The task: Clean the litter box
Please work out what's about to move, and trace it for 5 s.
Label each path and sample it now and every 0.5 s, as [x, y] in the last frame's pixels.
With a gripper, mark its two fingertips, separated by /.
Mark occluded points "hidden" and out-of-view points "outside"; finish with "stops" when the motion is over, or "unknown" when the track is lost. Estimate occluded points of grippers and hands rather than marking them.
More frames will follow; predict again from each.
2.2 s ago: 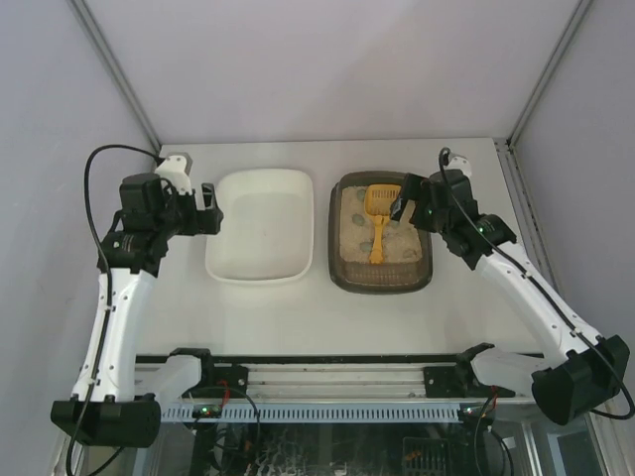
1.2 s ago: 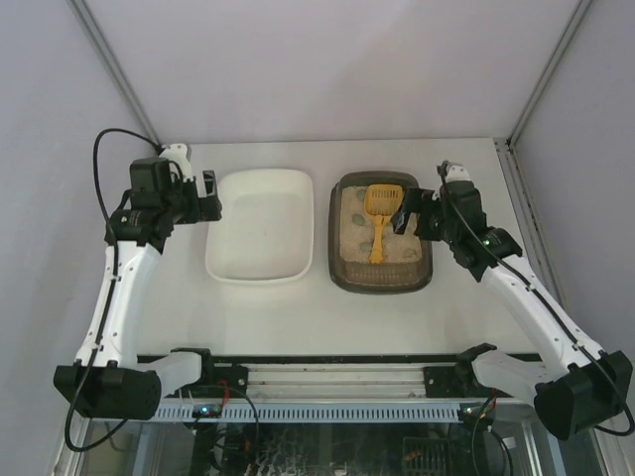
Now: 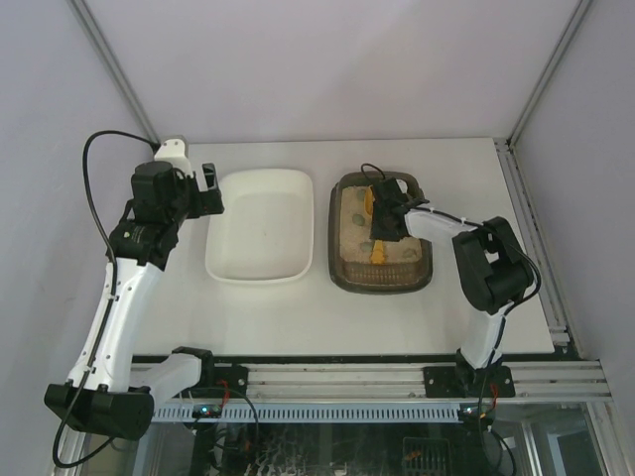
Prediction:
yellow slotted litter scoop: [381, 214] [383, 203] [379, 204] [376, 204] [377, 205] [378, 206] [380, 209] [383, 202] [386, 202] [390, 213] [387, 225]
robot's left gripper: [179, 195]/[218, 191] [183, 196]/[221, 194] [273, 156]/[299, 158] [352, 187]/[367, 184] [366, 175]/[370, 173] [373, 185]/[376, 183] [374, 194]/[375, 194] [376, 182]/[377, 182] [375, 182]/[375, 182] [346, 170]/[362, 166] [299, 199]/[327, 183]
robot's right gripper: [375, 237]/[383, 238] [379, 223]/[383, 223] [376, 225]/[381, 225] [375, 233]/[380, 233] [375, 237]/[379, 236] [377, 238]/[381, 237] [377, 238]/[392, 239] [378, 235]/[385, 237] [375, 237]/[378, 238] [388, 246]/[390, 247] [382, 250]/[385, 251]

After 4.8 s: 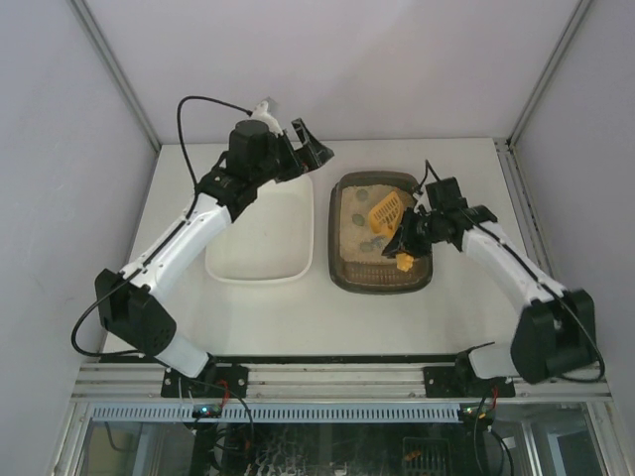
yellow slotted litter scoop: [391, 224] [383, 226] [378, 225] [378, 225] [381, 219] [387, 222] [375, 217] [335, 201] [316, 196] [339, 200] [363, 207]
grey-green litter clump: [358, 219] [360, 219] [362, 218] [362, 217] [364, 207] [373, 213] [363, 212] [324, 195] [296, 196] [291, 224] [286, 246]
robot's left gripper: [304, 165]/[332, 153] [305, 216]/[332, 199] [287, 200]/[311, 180] [253, 204]/[275, 184] [247, 226]/[271, 207] [227, 222]/[254, 209] [222, 224]/[249, 211] [181, 203]/[208, 194] [167, 217]/[191, 206] [172, 223]/[195, 212] [202, 215]/[225, 210]
robot's right gripper: [385, 253]/[388, 255] [376, 250]/[380, 251] [373, 253]/[376, 254] [369, 257]/[372, 258] [371, 250]/[374, 252] [377, 265]/[378, 266] [375, 252]/[376, 253] [340, 242]/[341, 242] [311, 253]/[314, 251] [321, 251]/[325, 249] [385, 236]/[390, 235]

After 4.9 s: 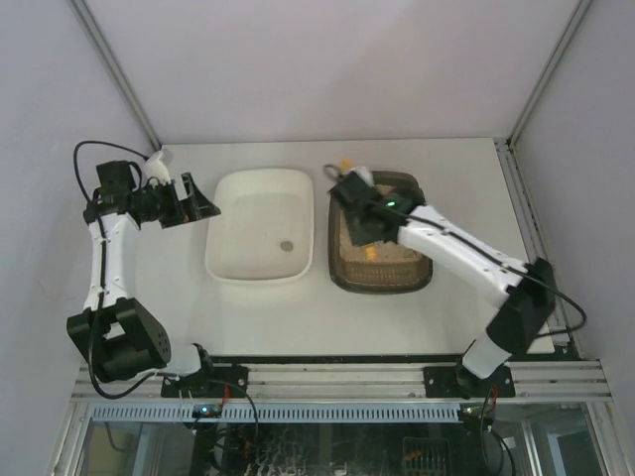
yellow slotted litter scoop: [357, 203] [391, 226] [395, 222] [390, 221] [392, 224] [397, 227] [386, 231] [381, 231] [377, 230] [380, 238] [387, 230]
grey-green litter clump: hidden hidden hidden hidden [382, 220] [381, 219] [366, 222] [363, 223] [361, 222] [366, 232] [376, 219]
robot's left gripper: [195, 217]/[218, 211] [213, 207]/[233, 200] [193, 206]/[219, 193] [190, 208]/[216, 193] [193, 210]/[218, 195] [194, 211]/[219, 196] [194, 211]/[219, 196] [194, 211]/[219, 196] [194, 211]/[219, 196] [195, 211]/[219, 196] [197, 216]/[221, 201]
robot's right gripper: [361, 237]/[365, 236] [396, 268]/[400, 267] [408, 262]/[412, 261] [397, 257]/[401, 257] [381, 261]/[385, 262] [380, 258]/[384, 259] [369, 260]/[372, 261] [366, 262]/[369, 263] [356, 255]/[359, 257] [369, 265]/[371, 267] [369, 268]/[370, 269]

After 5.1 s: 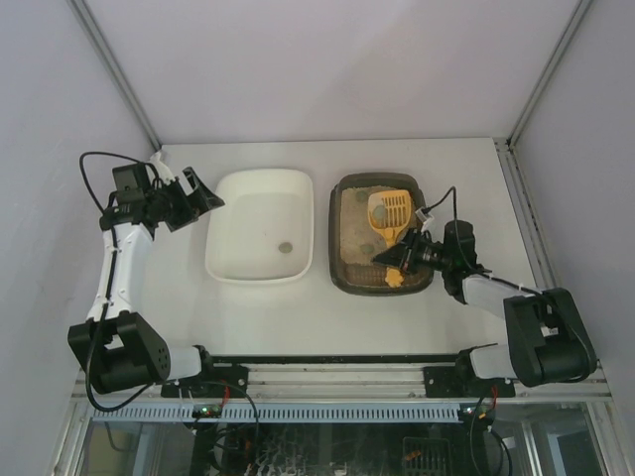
yellow slotted litter scoop: [390, 226] [391, 227] [390, 226] [388, 222] [386, 219] [357, 219] [309, 221] [325, 210] [403, 201] [377, 214] [374, 213]
grey-green litter clump: [379, 212] [380, 213] [378, 215] [382, 212] [390, 209] hidden hidden [251, 269] [228, 275] hidden hidden
robot's left gripper: [198, 216]/[222, 202] [199, 215]/[223, 202] [201, 215]/[225, 203] [203, 214]/[227, 203] [205, 214]/[229, 204] [199, 215]/[226, 209] [192, 217]/[220, 210] [192, 216]/[220, 210] [240, 168]/[261, 169] [331, 168]/[348, 172] [344, 165]/[360, 166]
robot's right gripper: [373, 258]/[374, 259] [373, 259]/[373, 261] [371, 259]/[371, 260] [369, 254]/[369, 256] [368, 250]/[368, 251] [346, 230]/[349, 231] [313, 251]/[317, 249] [330, 245]/[333, 243] [383, 250]/[387, 251] [360, 243]/[362, 246] [359, 236]/[361, 238]

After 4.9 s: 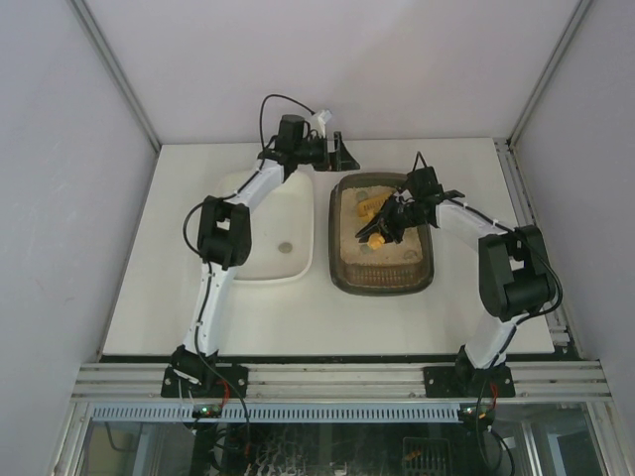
yellow slotted litter scoop: [374, 213] [372, 213] [370, 210] [370, 211] [370, 210] [370, 209] [371, 211] [374, 218] [376, 221] [377, 223] [340, 211]
grey-green litter clump: [361, 195] [361, 195] [358, 193] [357, 193] [356, 190] [357, 188] [358, 190] [360, 195] [362, 203] [365, 214] [330, 210]
robot's left gripper: [342, 167]/[359, 167] [347, 168]/[364, 169] [351, 171]/[366, 172] [350, 172]/[366, 174] [348, 175]/[364, 178] [347, 178]/[363, 180] [347, 176]/[363, 178] [345, 166]/[363, 168] [322, 172]/[343, 173] [258, 207]/[278, 202] [229, 206]/[254, 202]
robot's right gripper: [358, 236]/[360, 239] [357, 233]/[358, 236] [354, 226]/[356, 229] [353, 231]/[354, 234] [352, 226]/[353, 228] [353, 232]/[354, 234] [354, 234]/[355, 236] [357, 244]/[358, 246] [358, 249]/[359, 250] [363, 250]/[364, 251] [332, 250]/[333, 251]

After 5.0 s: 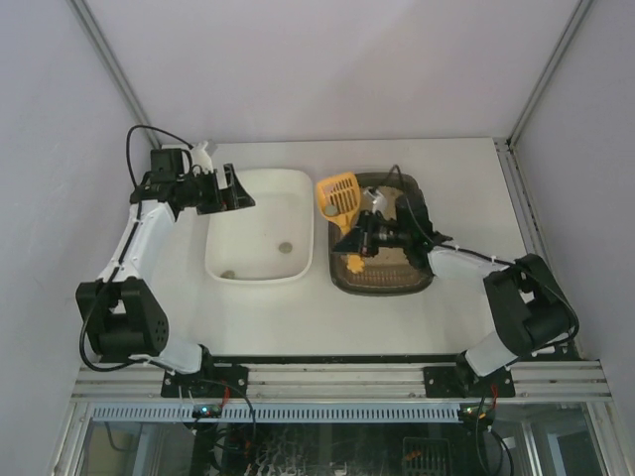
yellow slotted litter scoop: [342, 210] [305, 221] [287, 221] [280, 219] [322, 222] [368, 224] [375, 215] [379, 211] [384, 205] [381, 213] [381, 228]
dark litter box with sand: [381, 234] [381, 234] [381, 234] [381, 234] [381, 234] [381, 234] [381, 234] [382, 234] [384, 234] [384, 236] [383, 250]
grey-green litter clump: [330, 210] hidden hidden [266, 261] stops
robot's left gripper: [229, 206]/[253, 202] [171, 189]/[206, 179] [159, 192]/[195, 179] [158, 189]/[194, 176] [235, 137]/[264, 143] [330, 149]/[350, 158] [362, 135]/[378, 147] [373, 145]/[386, 155] [374, 161]/[385, 167] [372, 173]/[381, 178] [355, 188]/[364, 193]
robot's right gripper: [331, 249]/[332, 250] [291, 243]/[294, 241] [313, 246]/[316, 244] [314, 252]/[316, 249] [356, 240]/[360, 240] [353, 249]/[355, 252] [360, 223]/[361, 226] [365, 217]/[365, 221] [372, 205]/[373, 209] [367, 221]/[369, 225] [368, 240]/[370, 243]

